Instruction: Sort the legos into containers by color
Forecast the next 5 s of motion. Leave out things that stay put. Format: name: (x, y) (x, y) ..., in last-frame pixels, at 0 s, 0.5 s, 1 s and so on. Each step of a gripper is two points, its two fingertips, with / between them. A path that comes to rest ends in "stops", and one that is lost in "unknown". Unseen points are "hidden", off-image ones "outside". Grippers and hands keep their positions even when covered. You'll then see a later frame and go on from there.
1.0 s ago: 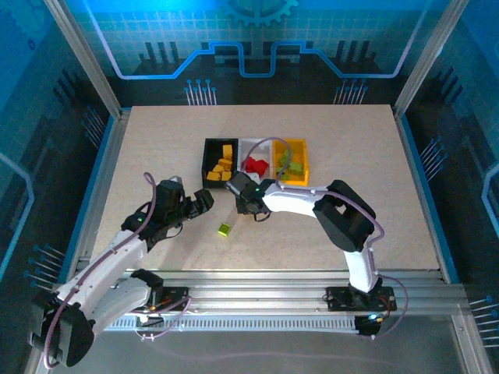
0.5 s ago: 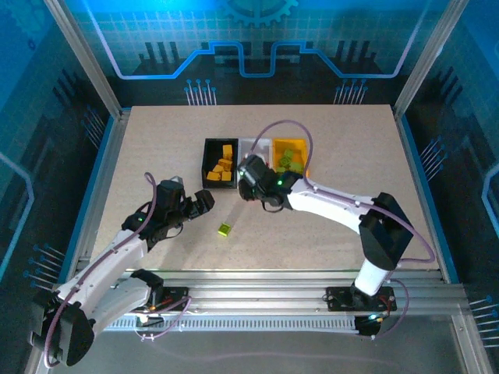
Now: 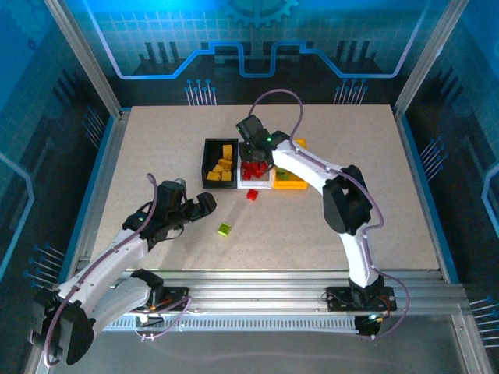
green lego brick: (225, 230) (225, 230) hidden hidden hidden hidden (293, 166) stops
robot's left gripper: (189, 213)/(212, 202) (201, 226)/(226, 221) (210, 233)/(231, 234) (220, 231)/(231, 233) (258, 191)/(267, 193) (283, 161)/(296, 162) (268, 159)/(295, 160) (210, 199)/(237, 196) (197, 211)/(222, 206) stops
robot's right gripper: (247, 153)/(255, 152) (242, 146)/(259, 145) (256, 159)/(274, 158) (269, 165)/(287, 165) (300, 177)/(318, 179) (308, 191)/(327, 194) (292, 198)/(311, 198) (252, 195)/(271, 195) (243, 193)/(262, 194) (247, 195)/(264, 197) (252, 195)/(262, 196)

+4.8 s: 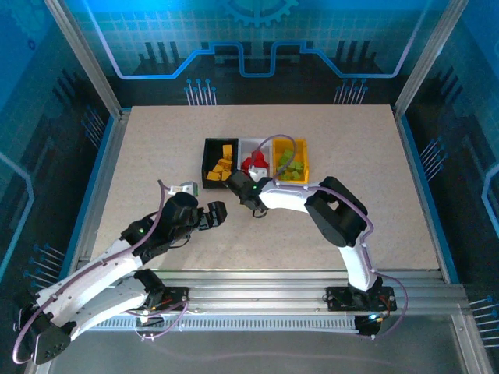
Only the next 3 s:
robot's left gripper: (195, 212)/(221, 207) (195, 215)/(221, 211) (195, 216)/(221, 211) (195, 217)/(221, 212) (192, 206)/(220, 201) (159, 175)/(188, 169) (155, 178)/(182, 175)
robot's right gripper: (250, 195)/(262, 196) (256, 198)/(264, 198) (256, 179)/(265, 178) (247, 154)/(258, 153) (251, 153)/(269, 152) (291, 161)/(319, 162) (326, 170)/(354, 176)

